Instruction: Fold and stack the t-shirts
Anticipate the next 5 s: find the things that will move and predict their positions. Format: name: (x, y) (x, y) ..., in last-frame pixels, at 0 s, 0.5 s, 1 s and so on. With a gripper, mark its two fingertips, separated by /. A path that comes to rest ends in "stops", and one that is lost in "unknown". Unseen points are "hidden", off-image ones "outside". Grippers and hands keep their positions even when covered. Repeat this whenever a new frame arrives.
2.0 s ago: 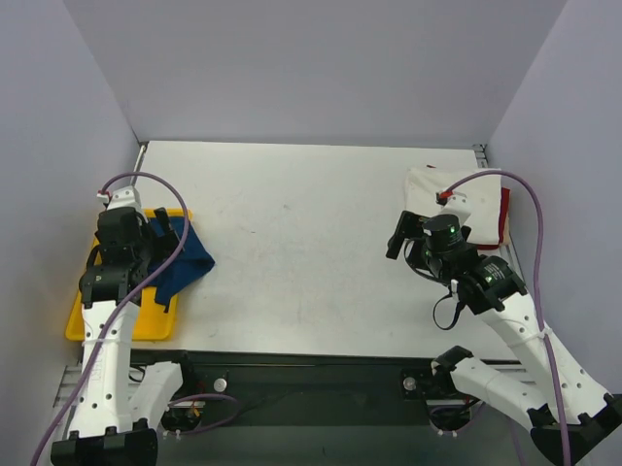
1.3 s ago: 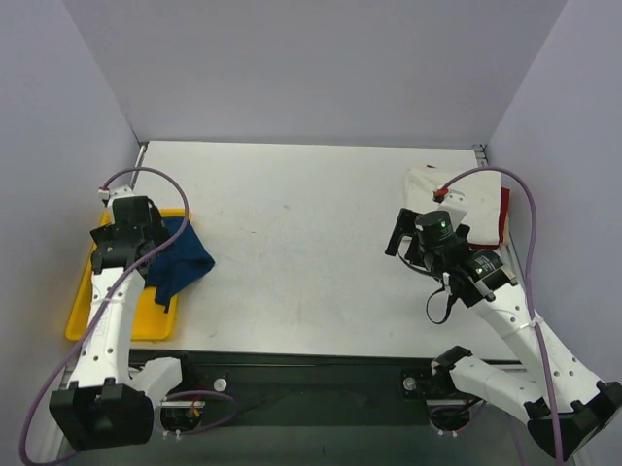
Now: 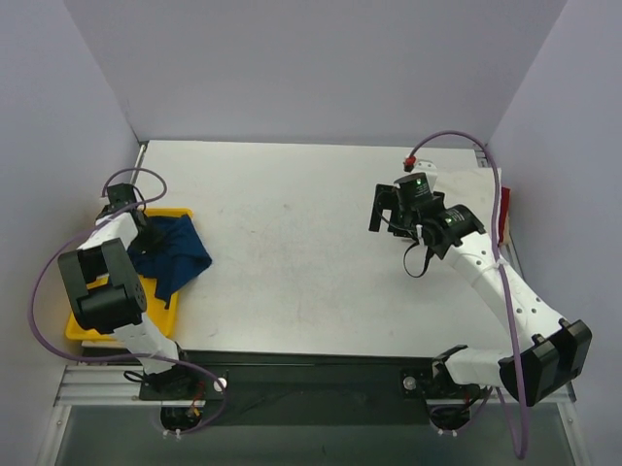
dark blue t-shirt: (160, 254) (206, 244) (257, 234) (298, 264) stops
robot's left gripper: (159, 246)/(159, 246) (147, 183)/(147, 183) (211, 160)/(214, 159) (256, 239)/(276, 234) (240, 294)/(260, 288) (235, 307)/(254, 301) (230, 318)/(250, 311) (237, 318)/(256, 314) (263, 337)/(282, 335) (275, 338)/(287, 337) (274, 334)/(274, 334)
robot's right gripper: (375, 221)/(414, 226) (381, 224)/(420, 230) (389, 230)/(429, 238) (380, 246)/(417, 252) (318, 283)/(348, 272) (298, 294)/(316, 284) (298, 293)/(310, 286) (310, 280)/(312, 279) (313, 266)/(315, 266) stops

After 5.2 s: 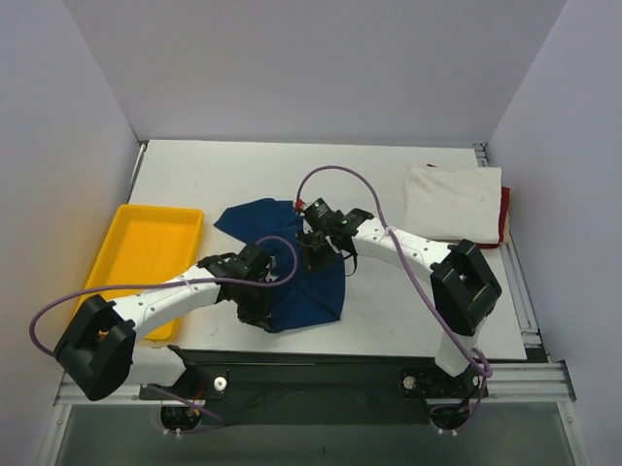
dark blue t-shirt: (294, 262) (291, 258) (289, 254) (290, 248) (298, 253) (307, 258) (316, 260) (328, 258) (335, 256) stops
robot's left gripper: (271, 329)/(271, 329) (262, 340)/(262, 340) (261, 340)/(261, 340) (253, 252)/(253, 252) (227, 210)/(227, 210) (256, 306)/(256, 306) (261, 307)/(261, 307) (345, 299)/(345, 299) (378, 282)/(392, 283) (284, 241)/(302, 235) (268, 249)/(285, 242)
robot's right gripper: (303, 273)/(311, 271) (293, 288)/(308, 284) (294, 290)/(297, 289) (336, 212)/(339, 212) (379, 215)/(383, 216) (382, 283)/(408, 287) (349, 295)/(367, 295) (378, 275)/(399, 279) (404, 277)/(431, 286) (392, 297)/(416, 303) (381, 284)/(399, 290)

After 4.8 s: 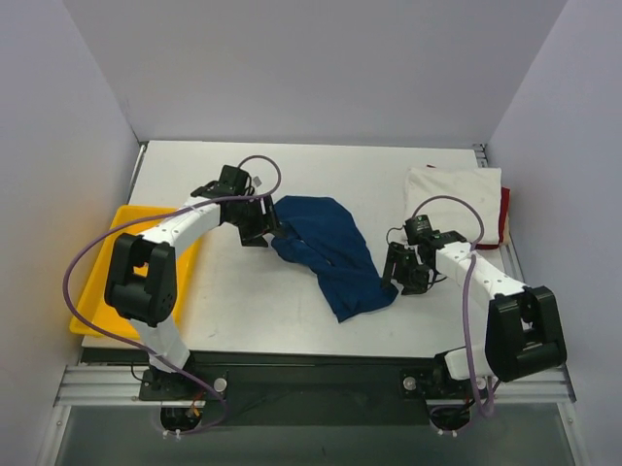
dark blue t-shirt: (334, 252) (334, 252) (332, 247) (307, 155) (325, 234) (324, 237) (322, 237) (320, 238) (320, 238) (320, 229) (313, 235)
robot's left gripper: (268, 245)/(286, 237) (270, 249)/(285, 242) (282, 213)/(282, 213) (261, 108)/(261, 108) (244, 234)/(257, 226) (253, 227)/(270, 223) (254, 227)/(271, 226) (270, 205)/(285, 203) (286, 213)/(286, 213) (241, 184)/(241, 184) (219, 287)/(233, 281)
robot's right gripper: (383, 286)/(402, 292) (381, 284)/(393, 289) (382, 256)/(385, 257) (412, 152)/(416, 153) (416, 265)/(419, 266) (412, 296)/(415, 297) (409, 298)/(412, 300) (405, 300)/(408, 301) (402, 302)/(405, 304) (408, 259)/(411, 261) (415, 291)/(418, 293)

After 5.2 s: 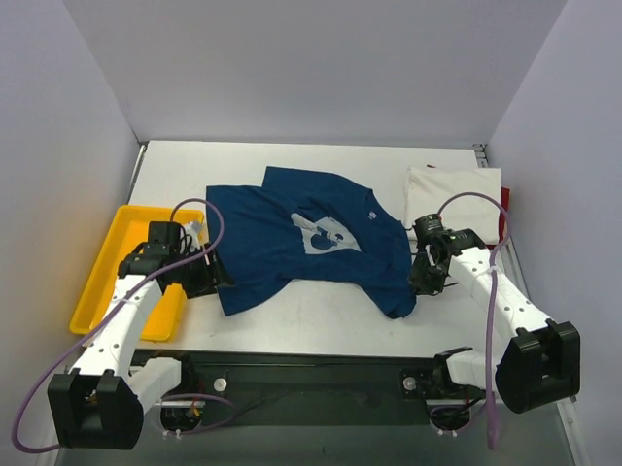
robot's left gripper: (217, 290)/(234, 283) (224, 308)/(241, 301) (220, 318)/(237, 311) (227, 307)/(227, 307) (193, 278)/(193, 278) (198, 285)/(198, 285) (202, 285)/(202, 285) (202, 280)/(202, 280) (192, 271)/(192, 271) (196, 272)/(196, 272) (197, 270)/(197, 270)
robot's right gripper: (414, 291)/(417, 292) (409, 289)/(412, 291) (410, 289)/(413, 290) (414, 285)/(417, 287) (428, 285)/(431, 287) (413, 289)/(432, 299) (386, 295)/(403, 303) (375, 289)/(377, 290) (391, 308)/(405, 316) (386, 300)/(401, 307) (379, 282)/(381, 283)

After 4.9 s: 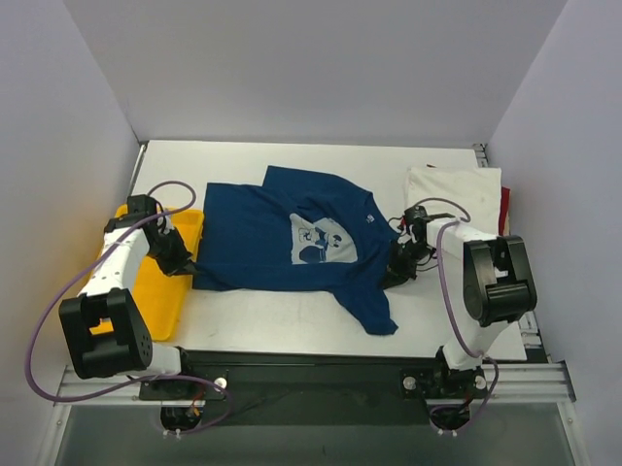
dark blue t-shirt: (303, 243) (298, 235) (297, 240) (300, 249) (299, 249) (299, 249) (299, 249) (299, 248) (298, 247) (311, 235) (313, 183)
robot's left gripper: (198, 272)/(198, 272) (188, 247)/(188, 247) (183, 242)/(183, 242) (194, 242)/(194, 242) (196, 244)/(196, 244) (196, 244)/(196, 244) (197, 244)/(197, 244) (197, 244)/(197, 244) (201, 243)/(201, 243) (203, 199)/(203, 199) (174, 119)/(174, 119)
robot's right gripper: (381, 286)/(383, 287) (385, 250)/(387, 251) (389, 242)/(392, 243) (382, 267)/(402, 274) (386, 286)/(398, 290) (386, 291)/(395, 295) (387, 291)/(397, 296) (392, 298)/(395, 299) (398, 268)/(400, 269) (411, 204)/(413, 205) (477, 141)/(481, 141)

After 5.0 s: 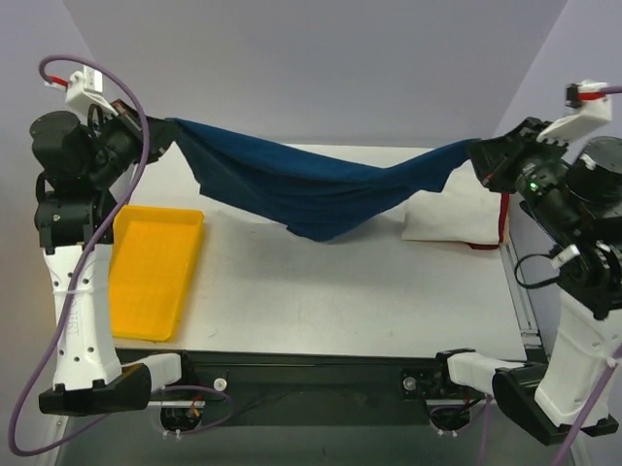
dark blue t-shirt: (313, 183) (318, 211) (313, 225) (330, 118) (328, 183) (331, 230) (322, 269) (321, 269) (321, 269) (321, 266) (325, 256)
robot's left gripper: (178, 123)/(178, 123) (151, 102)/(151, 102) (203, 114)/(203, 114) (174, 69)/(174, 69) (100, 94)/(100, 94) (176, 127)/(176, 127) (226, 170)/(240, 158) (239, 223)/(257, 212) (240, 252)/(259, 242) (242, 250)/(261, 241) (255, 225)/(274, 218)
robot's right gripper: (471, 142)/(475, 143) (515, 121)/(519, 122) (433, 100)/(436, 100) (476, 59)/(480, 60) (593, 54)/(598, 54) (458, 49)/(462, 50) (374, 176)/(404, 185) (365, 208)/(396, 216) (365, 248)/(396, 260) (369, 253)/(398, 266) (376, 231)/(404, 246)

